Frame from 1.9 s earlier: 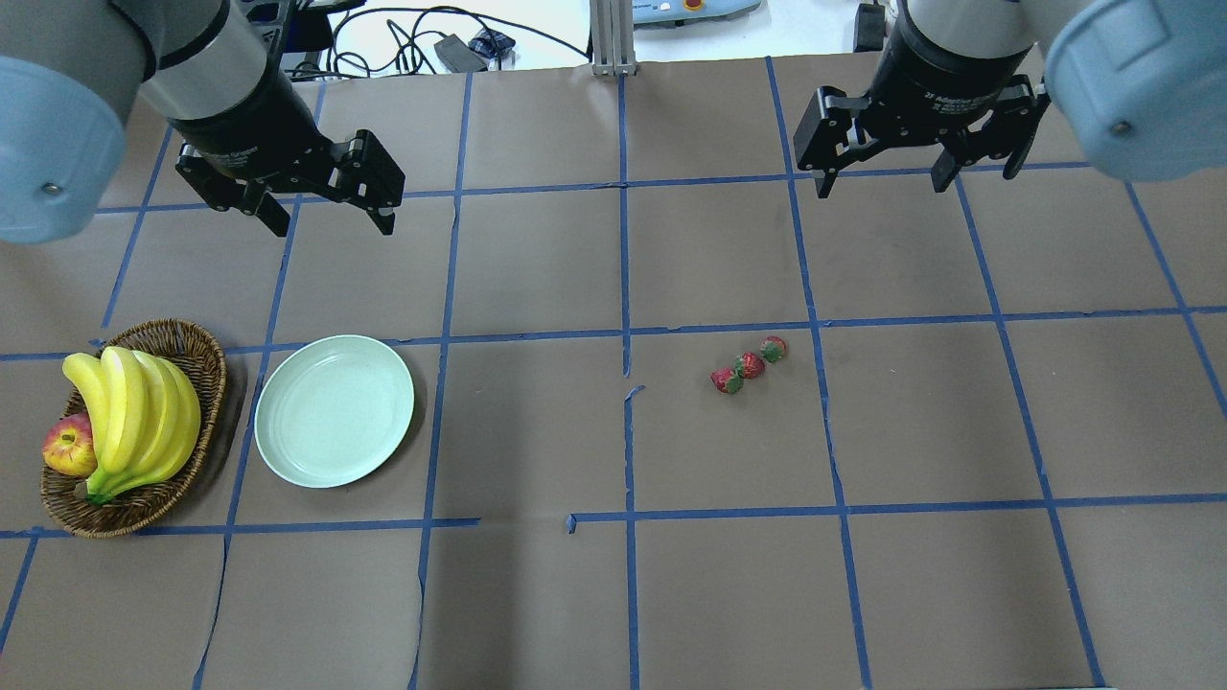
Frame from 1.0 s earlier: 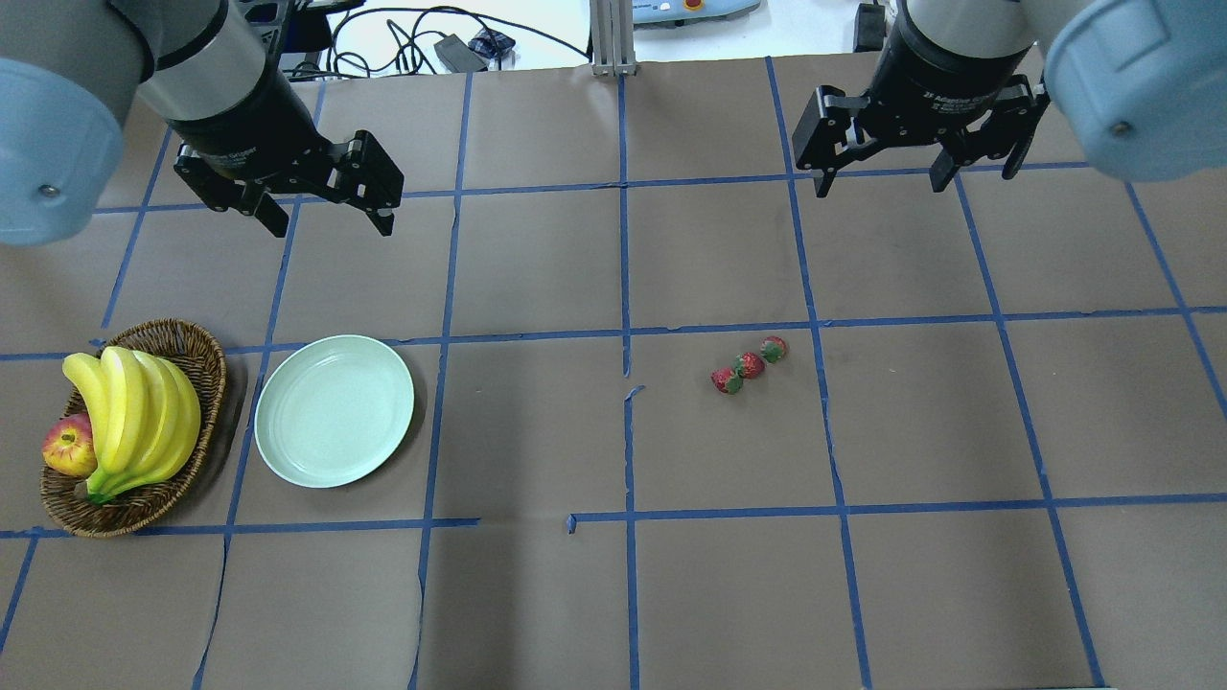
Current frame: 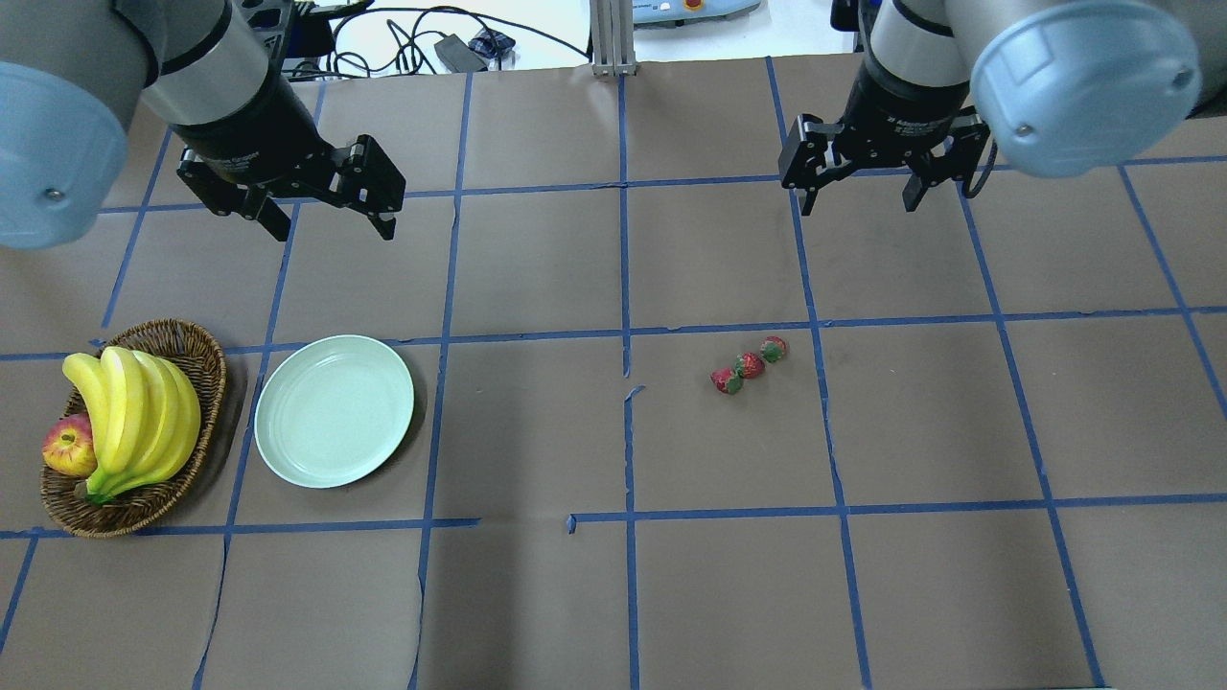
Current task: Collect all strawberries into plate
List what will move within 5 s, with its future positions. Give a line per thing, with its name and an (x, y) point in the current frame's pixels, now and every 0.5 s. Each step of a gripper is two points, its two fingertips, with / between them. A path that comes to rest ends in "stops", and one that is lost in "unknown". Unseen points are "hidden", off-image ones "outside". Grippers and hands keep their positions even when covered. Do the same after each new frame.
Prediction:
red strawberry: (773, 349) (773, 349) (773, 349) (767, 344) (743, 323) (720, 302) (650, 338) (564, 419) stops
robot's right gripper: (808, 208)/(903, 206) (777, 277)/(854, 291) (765, 311)/(823, 351) (753, 320)/(805, 362) (756, 336)/(795, 368) (756, 296)/(775, 311) (623, 323)/(646, 334) (554, 417)/(577, 423) (557, 394)/(616, 408) (704, 336)/(774, 358) (731, 346)/(782, 391)

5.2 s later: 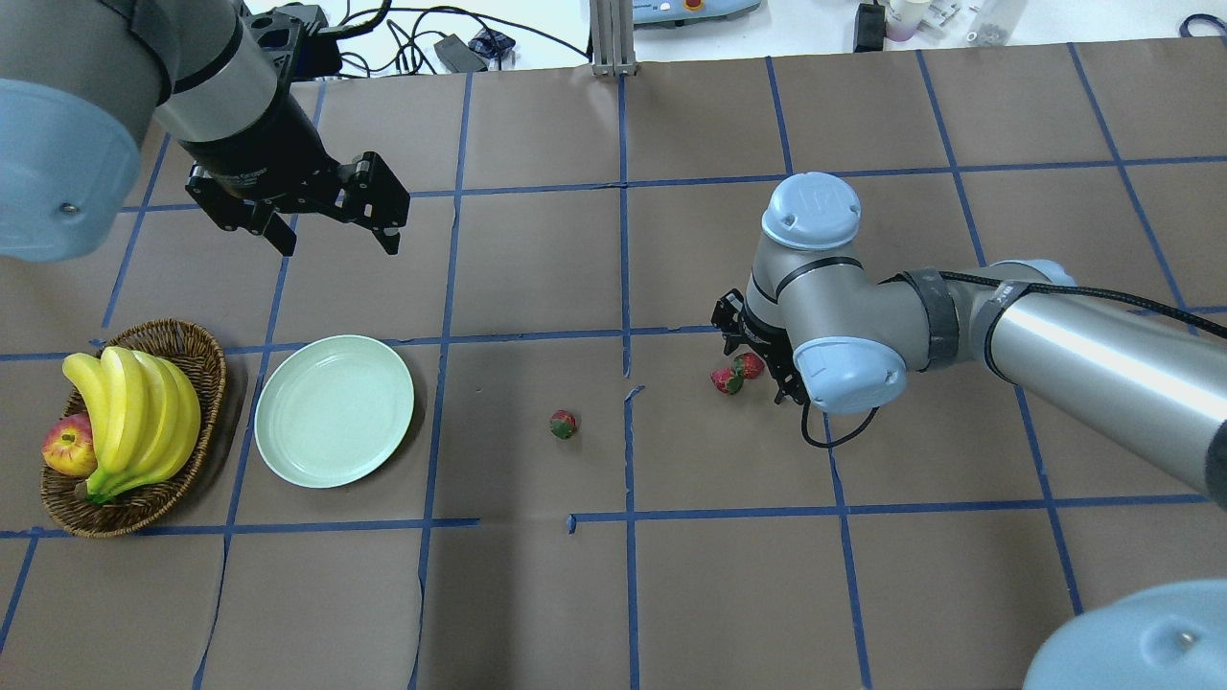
red strawberry: (750, 364) (747, 358) (714, 300) (614, 369) (603, 378) (602, 380) (602, 380) (602, 380) (602, 380) (602, 380) hidden
red strawberry: (727, 380) (727, 380) (727, 380) hidden hidden hidden (727, 380) (727, 376) (702, 363) (602, 346) (531, 370)
robot's right gripper: (733, 350)/(781, 397) (743, 357)/(764, 379) (702, 293)/(723, 310) (605, 365)/(627, 377) (586, 368)/(626, 389) (653, 336)/(718, 365) (714, 369)/(774, 402) (713, 376)/(759, 402) (703, 350)/(727, 366) (583, 340)/(609, 355) (512, 368)/(538, 381)

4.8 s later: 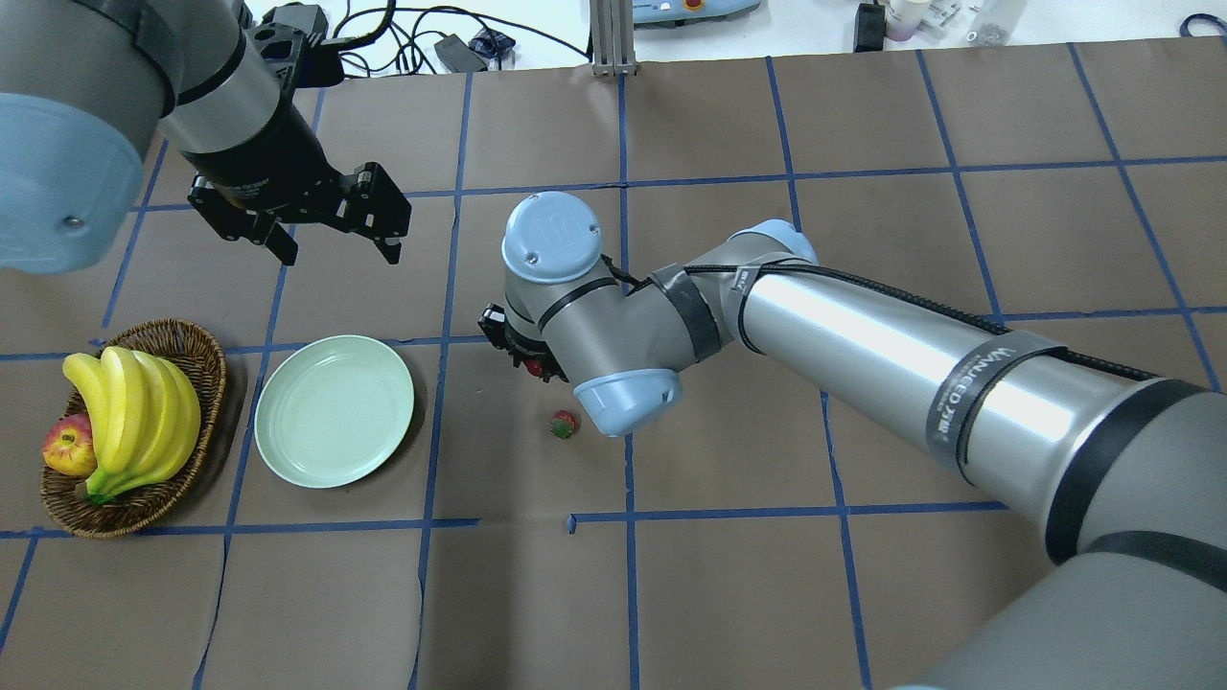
red strawberry: (537, 364) (523, 380) (521, 380) (521, 380) (521, 380) (521, 380) (521, 380) (521, 380) (521, 380) (508, 367) (443, 360)
robot's left gripper: (298, 259)/(393, 256) (297, 258)/(393, 255) (296, 256)/(391, 253) (296, 258)/(392, 255) (301, 263)/(395, 260) (344, 299)/(431, 297) (398, 343)/(475, 346) (467, 356)/(531, 351) (492, 376)/(546, 371) (498, 378)/(523, 377) (433, 363)/(457, 364)
robot's right gripper: (523, 360)/(548, 373) (505, 368)/(548, 388) (609, 317)/(686, 334) (771, 252)/(867, 261) (833, 238)/(942, 243) (836, 235)/(945, 238) (827, 241)/(935, 242) stops

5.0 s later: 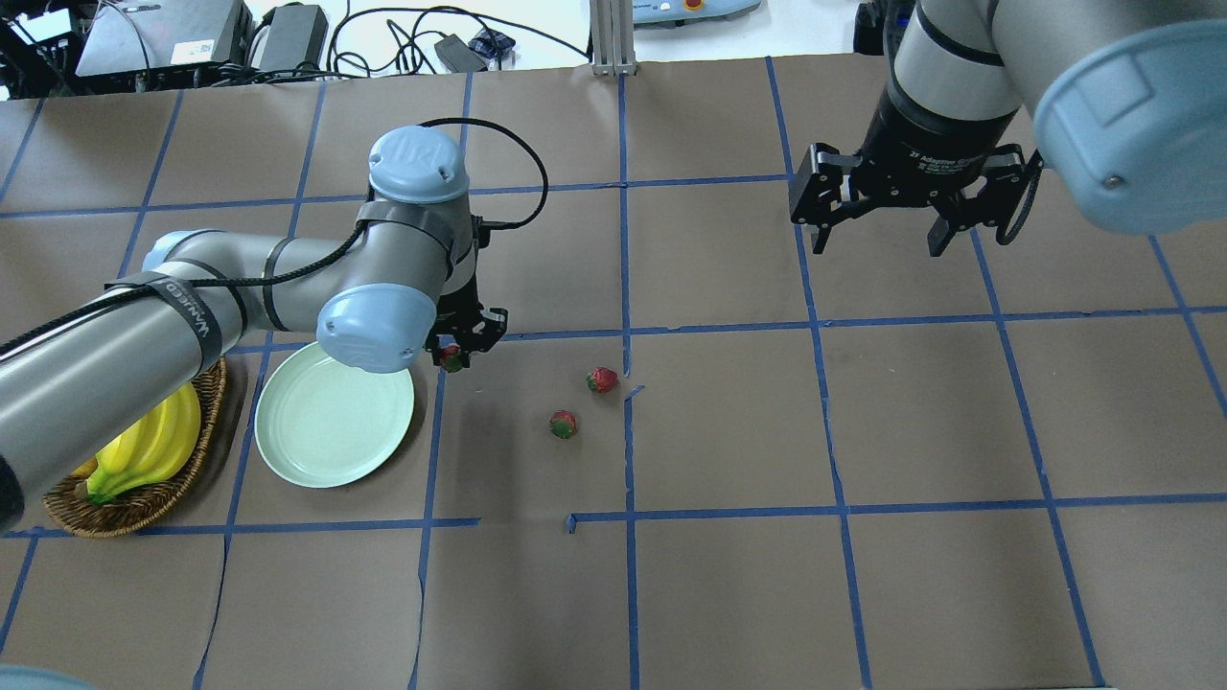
red strawberry: (564, 424) (564, 424) (564, 424) (564, 424) (564, 424) (547, 409) (441, 403) (359, 414) stops
red strawberry: (449, 357) (355, 409) (333, 433) (328, 436) stops
robot's left gripper: (438, 362)/(463, 363) (339, 414)/(365, 416) (355, 407)/(419, 408) (484, 404)/(550, 394) (530, 422)/(587, 412) (543, 413)/(566, 409) (424, 376)/(448, 374) (340, 415)/(367, 416) (402, 382)/(471, 369) (536, 364)/(593, 335) (573, 391)/(620, 368)

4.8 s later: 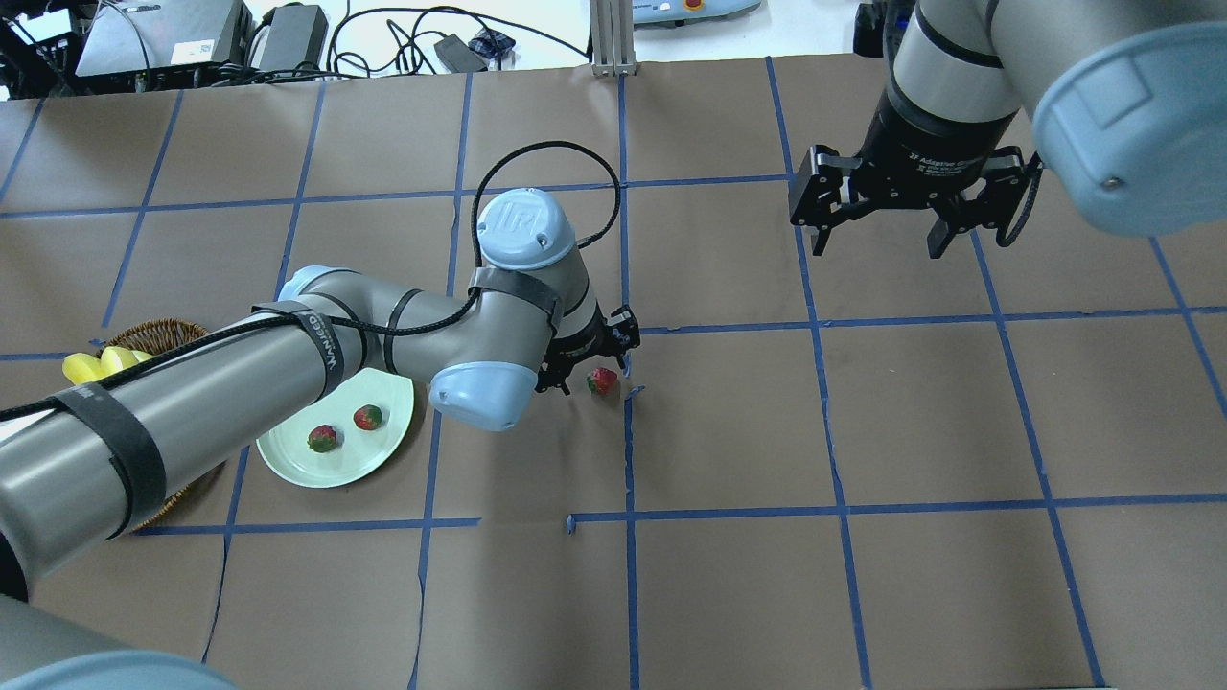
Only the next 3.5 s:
red strawberry: (602, 380) (592, 375) (534, 349) (408, 356) (339, 387) (335, 394) (341, 398) (345, 401)
robot's left gripper: (567, 387)/(617, 362) (589, 389)/(619, 375) (538, 359)/(564, 350) (396, 362)/(425, 359) (309, 389)/(341, 387) (289, 348)/(370, 345) (328, 258)/(420, 252) (305, 245)/(401, 243)
robot's right gripper: (821, 246)/(927, 249) (821, 246)/(928, 250) (821, 246)/(927, 249) (821, 246)/(927, 249) (821, 246)/(927, 249) (820, 246)/(927, 250) (821, 245)/(928, 248) (824, 221)/(933, 225)

